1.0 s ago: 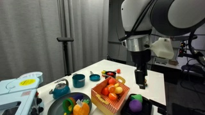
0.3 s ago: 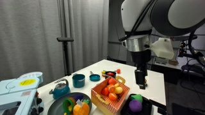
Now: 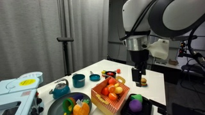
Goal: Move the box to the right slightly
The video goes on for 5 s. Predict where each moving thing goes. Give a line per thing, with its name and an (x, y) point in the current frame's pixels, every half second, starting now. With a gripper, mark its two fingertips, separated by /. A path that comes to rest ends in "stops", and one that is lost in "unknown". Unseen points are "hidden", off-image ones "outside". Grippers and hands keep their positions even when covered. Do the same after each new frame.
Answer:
checkered box of toy fruit: (110, 96) (110, 96) (110, 96) (110, 96) (110, 96) (110, 96) (109, 96) (108, 93) (111, 89) (115, 86) (118, 84)
gripper: (144, 75)/(139, 86) (139, 74)/(131, 81) (133, 73)/(124, 79) (131, 73)/(123, 79) (132, 71)/(124, 76) (125, 72)/(117, 77) (118, 79)/(111, 83) (118, 80)/(115, 83) (122, 78)/(121, 79) (123, 74)/(122, 75) (127, 72)/(126, 73)

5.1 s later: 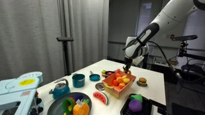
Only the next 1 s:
checkered box of toy fruit: (119, 84) (119, 86) (120, 88)

